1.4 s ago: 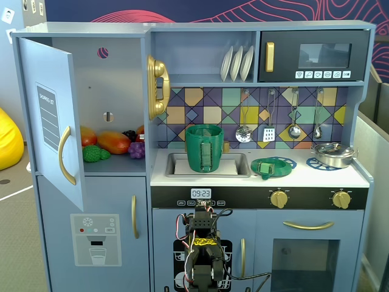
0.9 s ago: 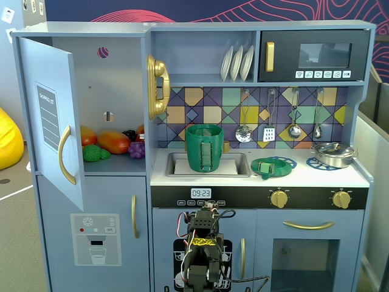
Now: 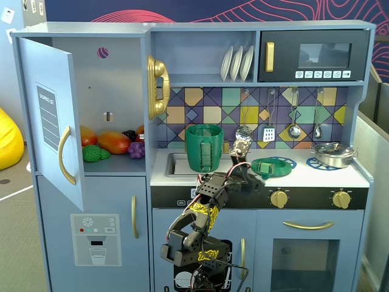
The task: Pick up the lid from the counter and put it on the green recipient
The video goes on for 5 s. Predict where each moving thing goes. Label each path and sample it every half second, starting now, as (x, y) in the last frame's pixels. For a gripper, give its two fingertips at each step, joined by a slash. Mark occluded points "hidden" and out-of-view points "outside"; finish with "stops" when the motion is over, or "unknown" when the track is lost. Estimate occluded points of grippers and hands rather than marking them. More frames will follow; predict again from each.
green plastic lid: (271, 167) (271, 167) (271, 167) (271, 167) (270, 167) (270, 155) (251, 143) (228, 132) (205, 120) (204, 126) (202, 129)
black robot gripper: (237, 169)/(263, 181) (243, 164)/(274, 169) (250, 163)/(280, 169) (255, 165)/(278, 169) (258, 165)/(271, 168) (260, 155)/(271, 157) (243, 143)/(254, 145) (222, 132)/(233, 133) (201, 121)/(211, 121) (199, 127)/(210, 127) (198, 129)/(209, 128)

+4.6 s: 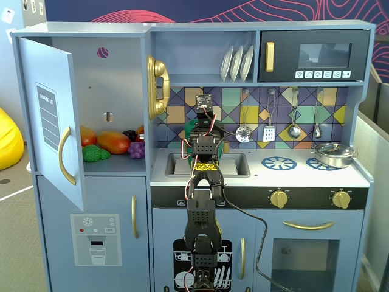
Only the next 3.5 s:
black robot gripper: (199, 128)/(210, 128) (198, 130)/(208, 128) (199, 130)/(210, 129) (196, 128)/(215, 128) (192, 122)/(218, 123) (193, 139)/(219, 141) (197, 171)/(216, 173) (200, 202)/(211, 203)

